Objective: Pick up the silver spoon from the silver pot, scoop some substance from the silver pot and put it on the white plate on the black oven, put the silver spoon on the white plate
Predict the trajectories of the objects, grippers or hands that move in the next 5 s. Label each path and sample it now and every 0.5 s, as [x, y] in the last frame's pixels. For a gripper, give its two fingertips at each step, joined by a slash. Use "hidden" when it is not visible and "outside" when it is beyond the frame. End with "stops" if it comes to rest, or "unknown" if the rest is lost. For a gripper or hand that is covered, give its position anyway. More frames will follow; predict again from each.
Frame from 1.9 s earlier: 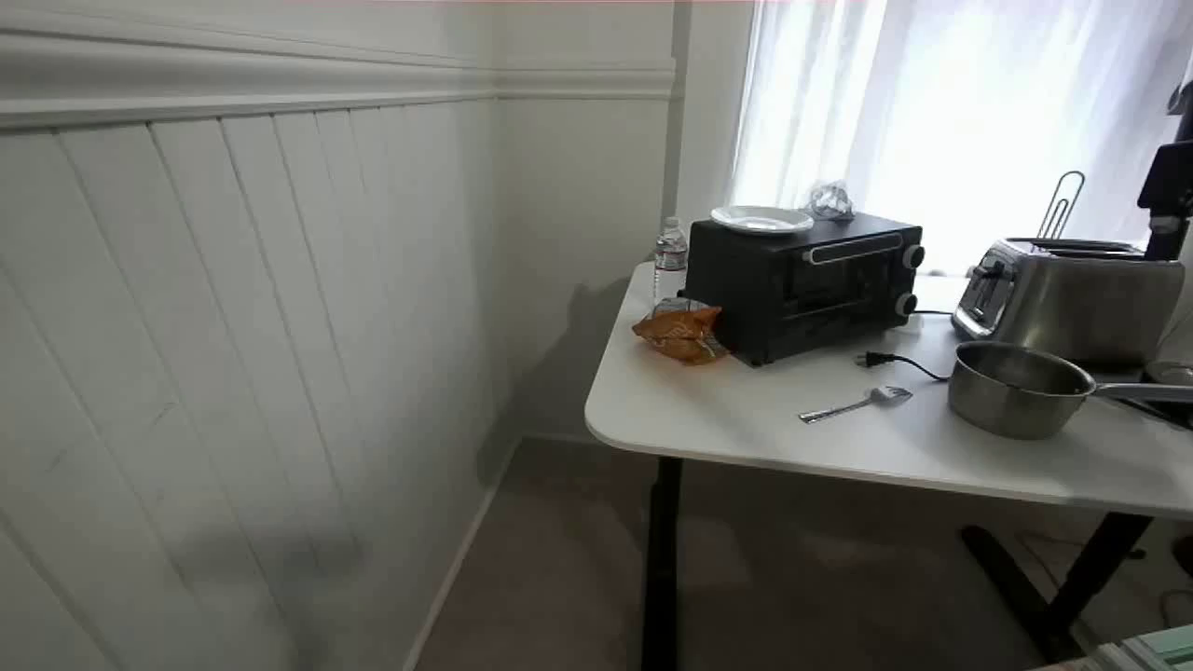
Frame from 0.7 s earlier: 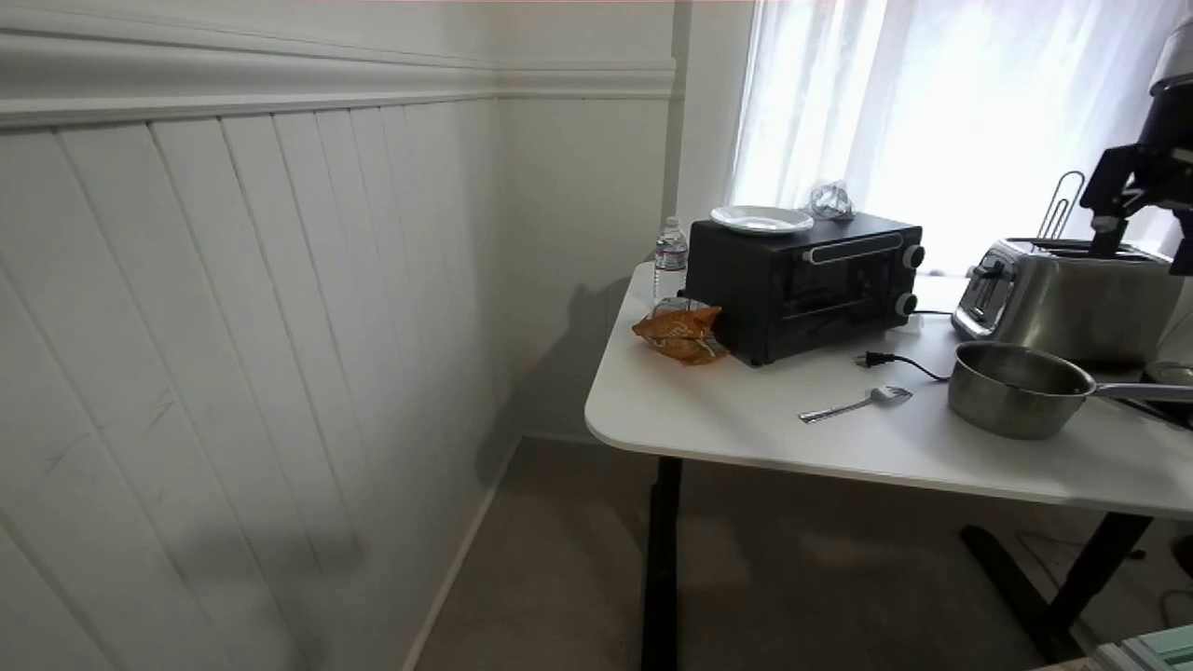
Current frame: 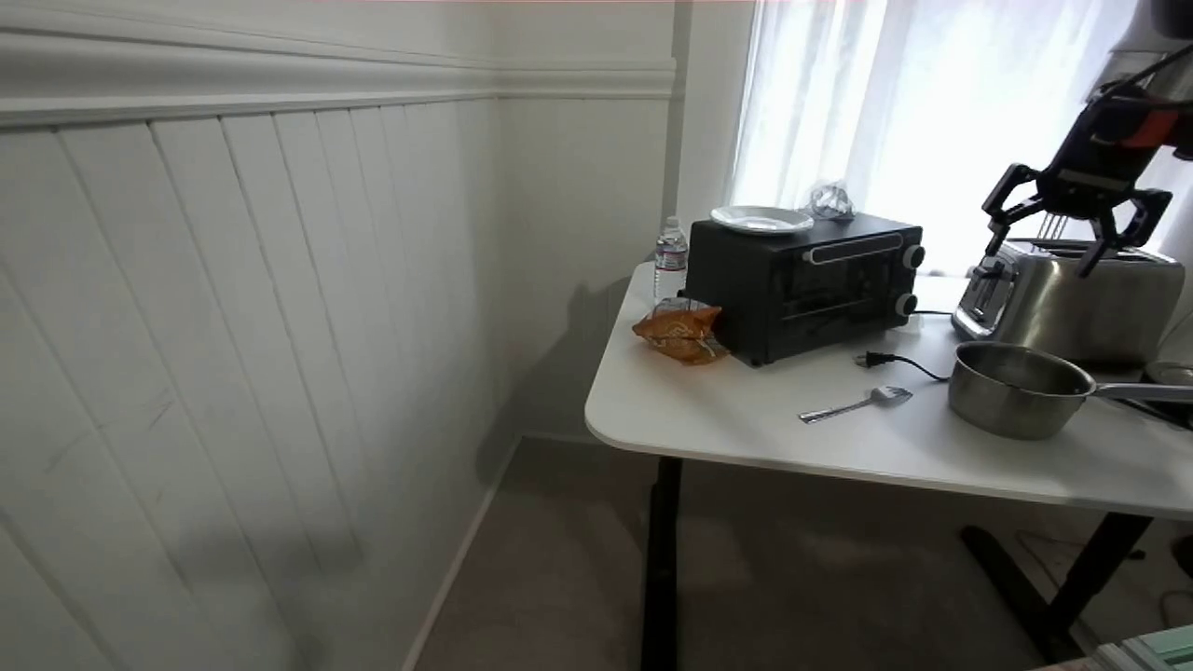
gripper: [1076, 276]/[992, 256] [1097, 296]/[1006, 286] [1088, 322]/[1002, 310] [1087, 326]/[1001, 313] [1093, 353]/[1006, 339] [1069, 378]/[987, 358] [1061, 393]/[982, 369] [1030, 400]/[988, 385] [1020, 405]/[996, 397] [1012, 403]/[1001, 399] [1009, 385]/[998, 381]

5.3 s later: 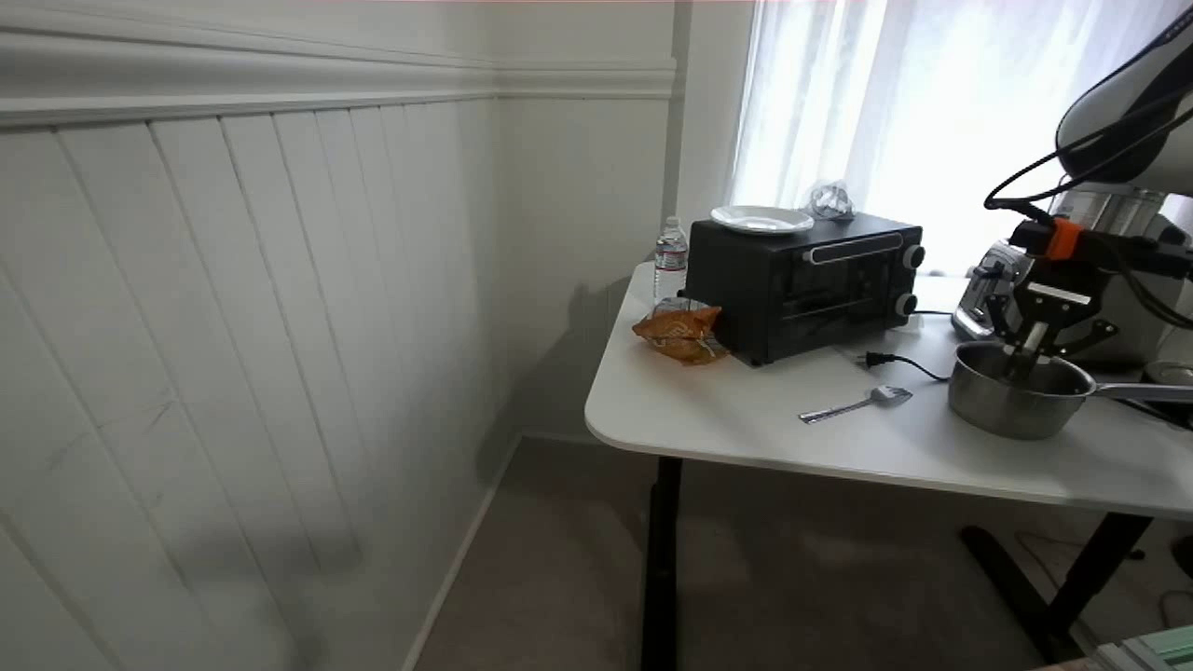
gripper: [1021, 380]/[1010, 376] [1047, 376]/[1035, 372] [1042, 365]/[1030, 360] [1028, 362]/[1016, 357] [1019, 372]/[1007, 368] [1010, 380]/[999, 375] [997, 385]/[986, 380] [999, 390]/[989, 386] [1002, 392]/[992, 388] [1004, 389]/[994, 385] [1000, 374]/[990, 371]

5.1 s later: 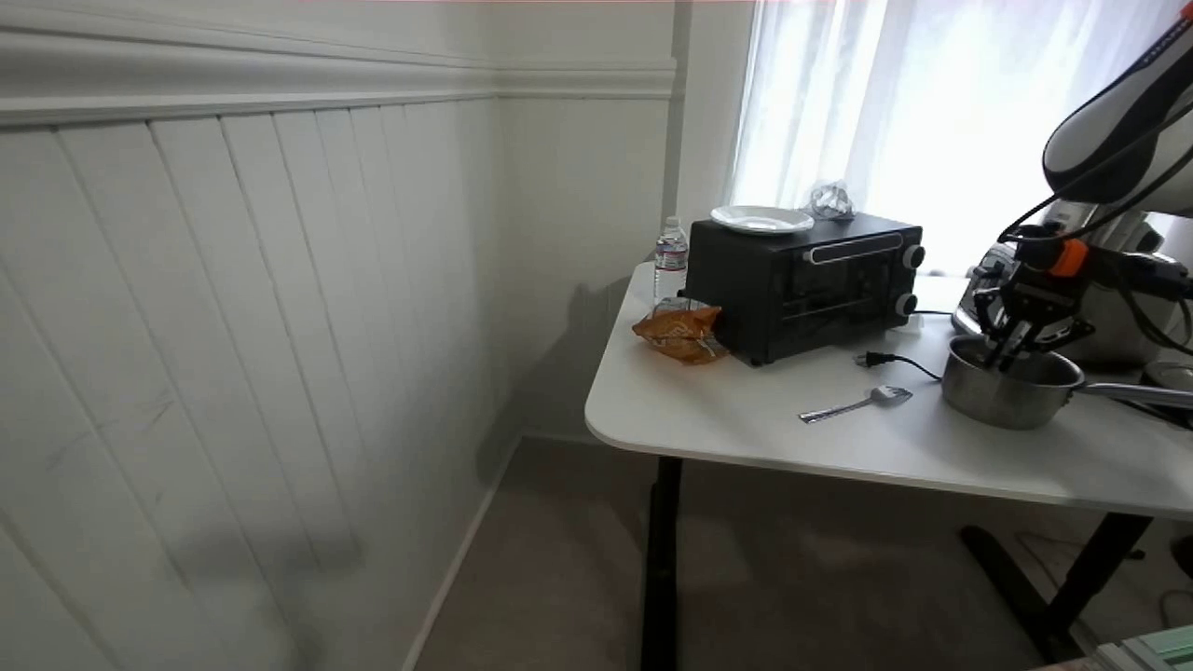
silver spoon: [990, 365] [993, 347] [984, 319] [956, 260] [942, 226] [936, 209] [919, 194] [858, 179] [807, 175] [775, 190] [763, 204]
gripper: [1000, 371]/[989, 368] [1002, 351]/[992, 348] [1000, 323]/[990, 321] [966, 269]/[956, 267] [950, 222]/[940, 221] [948, 217]/[938, 216] [937, 211]/[927, 210] [864, 190]/[854, 190] [816, 182]/[807, 182] [778, 201]/[770, 202] [764, 212]/[757, 212]

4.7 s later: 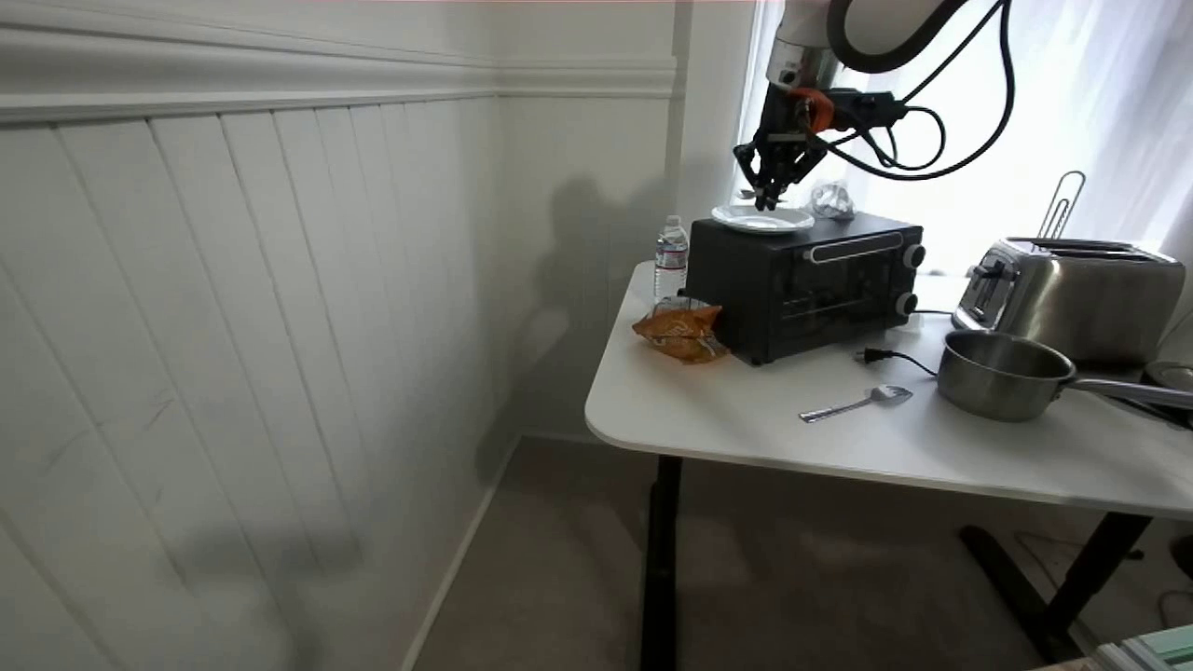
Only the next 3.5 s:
gripper: [767, 207]/[760, 208] [766, 215]/[758, 215] [772, 222]/[764, 223] [776, 224]/[761, 225] [778, 213]/[750, 215] [835, 164]/[780, 171] [905, 142]/[839, 148] [951, 135]/[883, 140]

